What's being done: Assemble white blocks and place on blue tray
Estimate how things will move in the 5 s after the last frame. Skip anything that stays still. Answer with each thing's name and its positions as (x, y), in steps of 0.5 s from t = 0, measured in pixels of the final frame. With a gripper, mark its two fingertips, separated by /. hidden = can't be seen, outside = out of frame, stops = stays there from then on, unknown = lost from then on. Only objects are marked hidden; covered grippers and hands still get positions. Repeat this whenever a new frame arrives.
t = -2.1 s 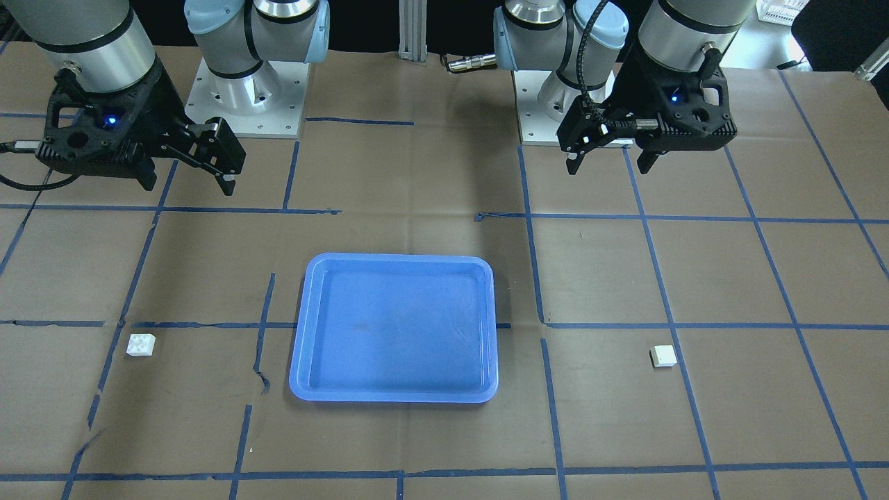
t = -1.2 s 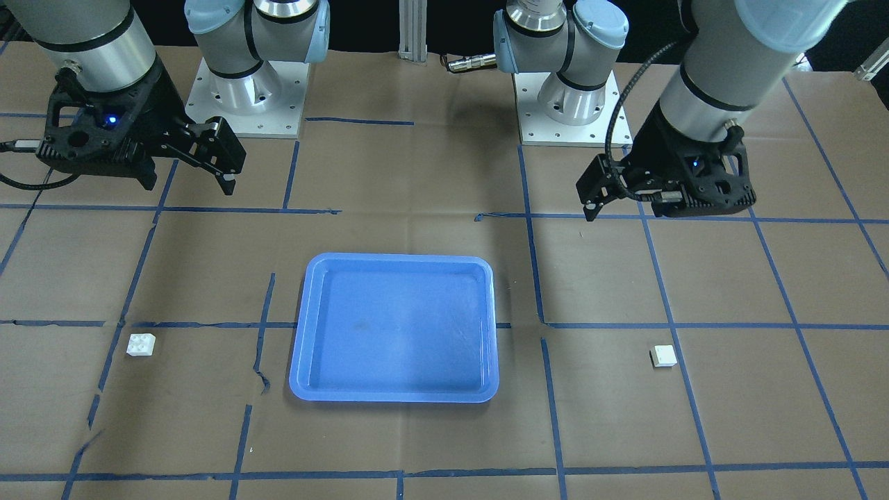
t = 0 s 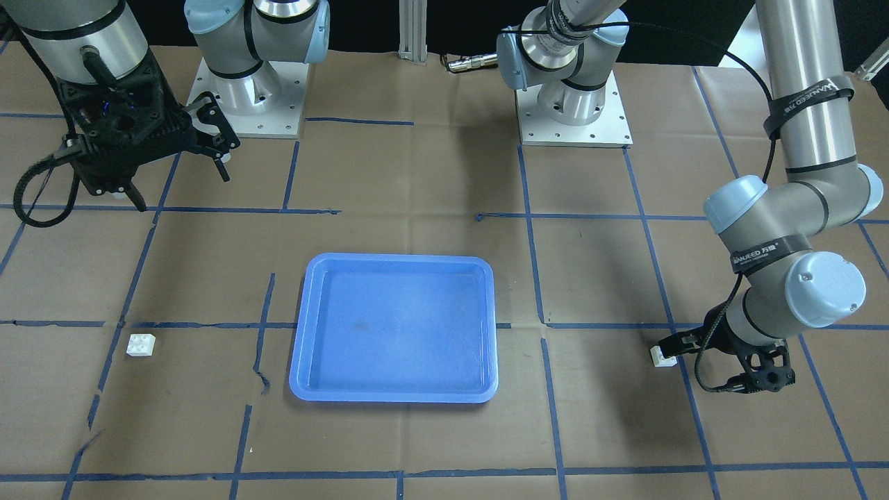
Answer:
white block: (664, 356) (664, 356) (664, 356) hidden hidden hidden hidden (415, 312) (411, 318) stops
robot's left gripper: (709, 343)/(664, 352) (691, 350)/(649, 358) (672, 354)/(652, 357) (649, 360)/(630, 359) (550, 335)/(532, 326) (479, 298)/(467, 282) (433, 295)/(431, 277) (415, 322)/(415, 305) (413, 325)/(413, 308) (413, 331)/(413, 291) (430, 292)/(417, 247)
robot's right gripper: (222, 179)/(147, 206) (189, 189)/(130, 239) (136, 217)/(95, 278) (71, 262)/(37, 323) (84, 294)/(62, 350) (114, 306)/(97, 358) (134, 313)/(118, 362) (139, 317)/(125, 366) (145, 327)/(134, 363) (144, 335)/(137, 359) (136, 340)/(130, 359)

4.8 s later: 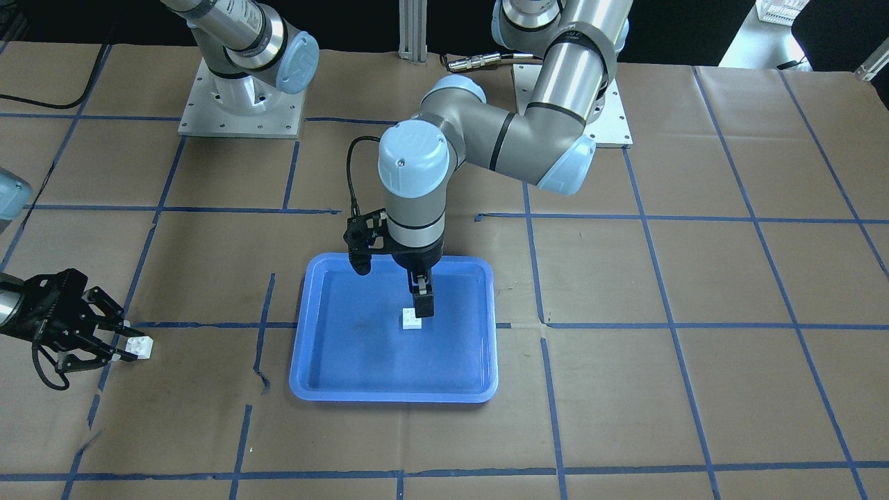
white block: (139, 347) (178, 344) (217, 341) (260, 337) (319, 330) (370, 324) (378, 322) (385, 321) (391, 320) stops
robot's left gripper: (421, 313)/(415, 267) (456, 250)/(430, 207) (527, 201)/(472, 175) (609, 157)/(541, 147) (627, 151)/(559, 144) (631, 148)/(562, 143) (633, 148)/(563, 143) (639, 148)/(568, 143) stops
robot's right gripper: (141, 338)/(136, 357) (125, 342)/(118, 362) (177, 334)/(171, 354) (269, 329)/(265, 350) (341, 324)/(336, 344) (373, 315)/(368, 332) (383, 316)/(379, 333) (391, 313)/(388, 330) (395, 312)/(391, 328) stops

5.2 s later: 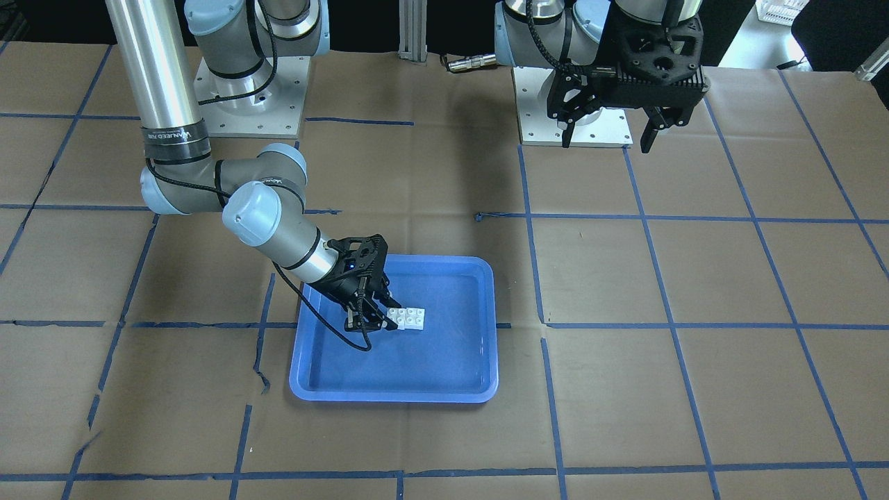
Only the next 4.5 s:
robot's right gripper: (398, 309)/(395, 326) (399, 307)/(395, 328) (398, 303)/(393, 331) (383, 283)/(371, 328) (328, 261)/(299, 310) (280, 244)/(220, 281) (214, 165)/(139, 186) (202, 117)/(124, 119) (232, 144)/(157, 139) (230, 163)/(156, 157)

